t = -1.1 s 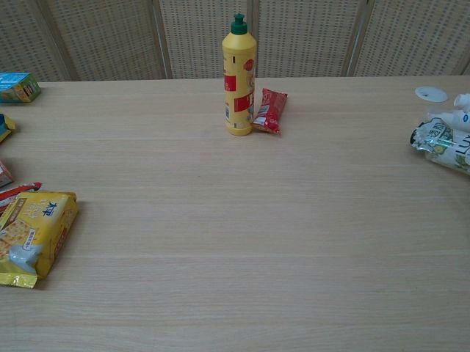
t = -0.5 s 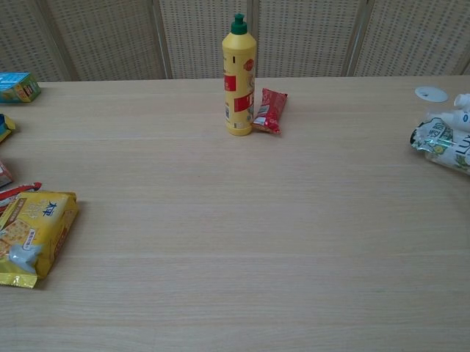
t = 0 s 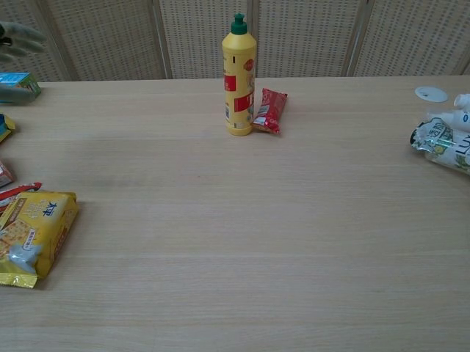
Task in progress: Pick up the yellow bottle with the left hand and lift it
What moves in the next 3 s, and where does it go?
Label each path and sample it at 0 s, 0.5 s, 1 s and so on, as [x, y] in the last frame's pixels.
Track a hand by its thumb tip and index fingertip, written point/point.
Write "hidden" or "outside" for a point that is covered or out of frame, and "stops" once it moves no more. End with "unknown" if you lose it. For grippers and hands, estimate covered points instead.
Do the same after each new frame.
yellow bottle with green cap: [239, 79] [239, 79] [239, 79] [240, 79] [238, 79] [224, 68] [205, 20]
five-fingered robot hand: [34, 96]/[45, 38] [150, 84]/[145, 40] [211, 75]/[192, 47] [245, 76]/[224, 50] [240, 70]/[229, 52] [228, 65]/[216, 50] outside

